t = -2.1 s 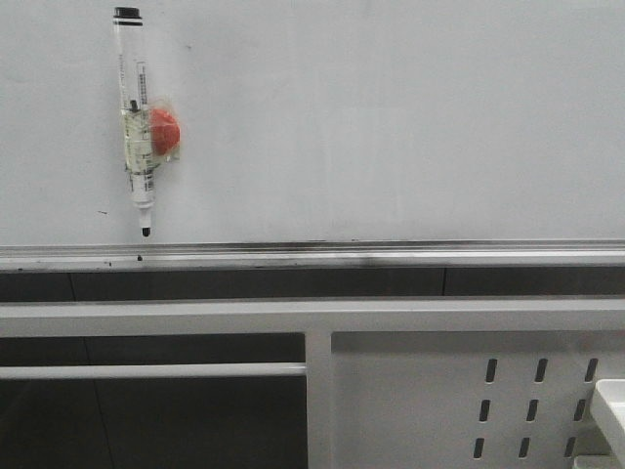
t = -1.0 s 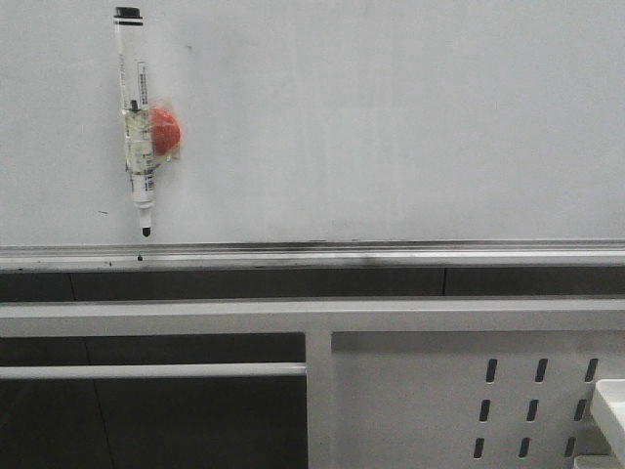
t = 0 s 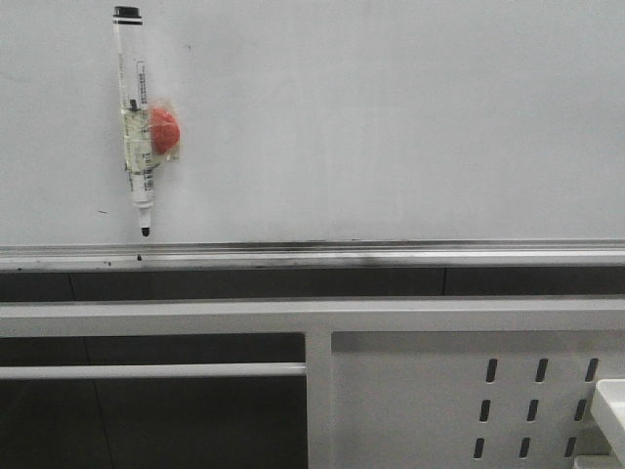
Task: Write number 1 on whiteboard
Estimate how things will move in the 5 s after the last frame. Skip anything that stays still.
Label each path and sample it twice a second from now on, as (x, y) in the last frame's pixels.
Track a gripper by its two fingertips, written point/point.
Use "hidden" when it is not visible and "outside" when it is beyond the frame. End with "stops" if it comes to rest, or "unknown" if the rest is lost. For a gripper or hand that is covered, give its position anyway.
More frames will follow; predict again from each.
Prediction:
white marker with taped red magnet: (136, 120) (136, 120) (136, 120) (136, 120) (136, 120) (136, 120) (172, 113) (209, 105) (269, 125) (321, 146) (322, 146)
left gripper: outside outside outside (111, 196)/(63, 183) (140, 218)/(116, 195) (176, 244)/(183, 211) (203, 255)/(209, 201) (231, 266)/(236, 191) (253, 253)/(245, 191) (270, 237)/(249, 193) (272, 235)/(252, 190)
right gripper: outside outside outside outside outside outside outside outside outside (442, 91)/(429, 61) (341, 130)/(324, 100)

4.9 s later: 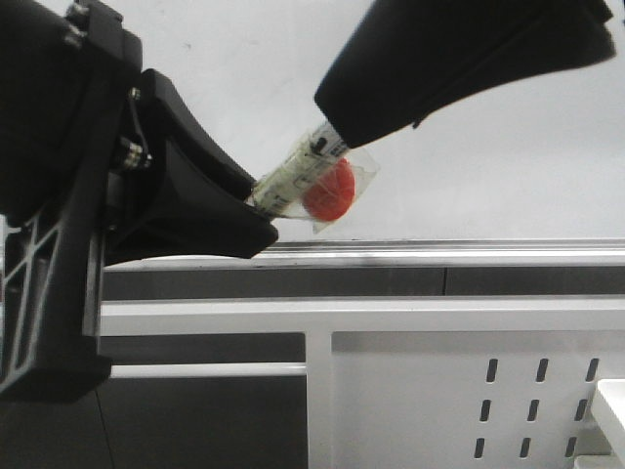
white marker with taped red magnet: (322, 147) (323, 142) (347, 121) (371, 101) (392, 74) (398, 17) (404, 0) (395, 24) (374, 142) (309, 129) (245, 83)
left gripper: (271, 235)/(251, 191) (274, 232)/(254, 186) outside outside outside outside outside outside outside (74, 117)/(57, 70) (153, 152)/(129, 86)
right gripper: (341, 134)/(323, 104) (344, 116)/(328, 86) (374, 95)/(362, 65) (405, 74)/(396, 44) (430, 58)/(424, 27) outside outside (422, 10)/(415, 0) (389, 124)/(389, 102) (326, 98)/(312, 72) (267, 43)/(246, 19)

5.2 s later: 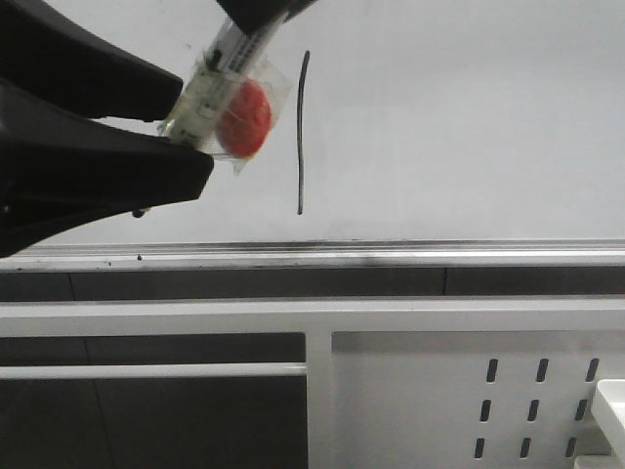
white marker with taped red magnet: (222, 67) (215, 46) (187, 42) (83, 118) (115, 175) (133, 169) (137, 150) (133, 149) (130, 148) stops
left gripper: (206, 176)/(178, 96) (208, 145)/(172, 93) (190, 141)/(155, 99) (109, 196)/(87, 183) (140, 235)/(133, 221) (160, 227)/(159, 211) (165, 212)/(164, 194) (174, 203)/(131, 186) (166, 203)/(89, 188) (111, 243)/(51, 232) (92, 281)/(64, 269)
right gripper: (246, 24)/(227, 2) (240, 10)/(225, 0) outside outside outside outside outside outside outside outside outside

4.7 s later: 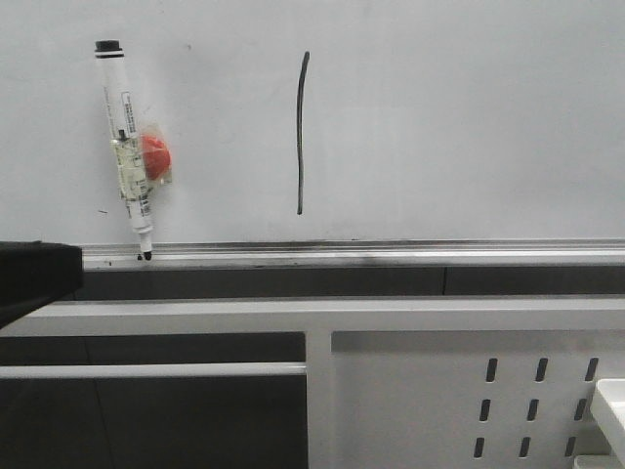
left gripper: (80, 268)/(35, 259) (101, 289)/(83, 277) (63, 164)/(24, 152) outside outside outside outside outside outside outside outside

